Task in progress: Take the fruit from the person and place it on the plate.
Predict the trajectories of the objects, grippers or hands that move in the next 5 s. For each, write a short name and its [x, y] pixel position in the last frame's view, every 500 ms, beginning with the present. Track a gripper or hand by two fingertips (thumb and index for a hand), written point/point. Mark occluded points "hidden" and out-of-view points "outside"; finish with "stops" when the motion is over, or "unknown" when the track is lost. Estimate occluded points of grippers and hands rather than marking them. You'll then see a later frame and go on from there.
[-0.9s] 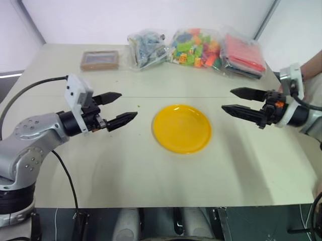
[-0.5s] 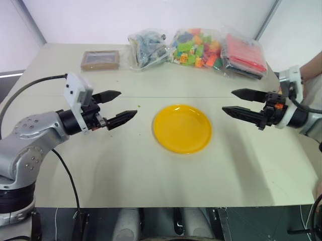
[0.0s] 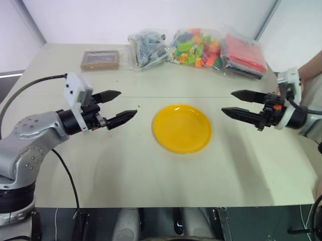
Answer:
pale yellow fruit: [286, 90] [279, 81] [172, 37] [156, 61] [160, 59] [160, 58] [159, 56] [158, 55] [159, 63] [170, 94] [189, 115]
left gripper: [121, 92]/[137, 110] [121, 93]/[137, 111] [121, 93]/[137, 111] [110, 63]/[127, 63] [133, 63]/[150, 61] [144, 65]/[157, 56] [155, 66]/[164, 50] [162, 68]/[167, 52] [160, 75]/[165, 65] [165, 99]/[172, 106] [182, 116]/[187, 127]
right gripper: [231, 93]/[221, 109] [230, 94]/[221, 110] [228, 95]/[219, 111] [226, 90]/[216, 105] [218, 75]/[207, 92] [219, 78]/[207, 94] [219, 80]/[207, 96] [220, 81]/[207, 97] [222, 84]/[209, 100] [233, 95]/[219, 114] [237, 105]/[221, 123]
person's hand: [287, 93]/[276, 91] [284, 87]/[269, 78] [183, 46]/[164, 26] [170, 58]/[145, 52] [174, 61]/[150, 49] [174, 60]/[150, 47] [174, 58]/[149, 45] [173, 57]/[148, 44] [193, 66]/[171, 55] [281, 97]/[265, 93] [287, 104]/[260, 99]

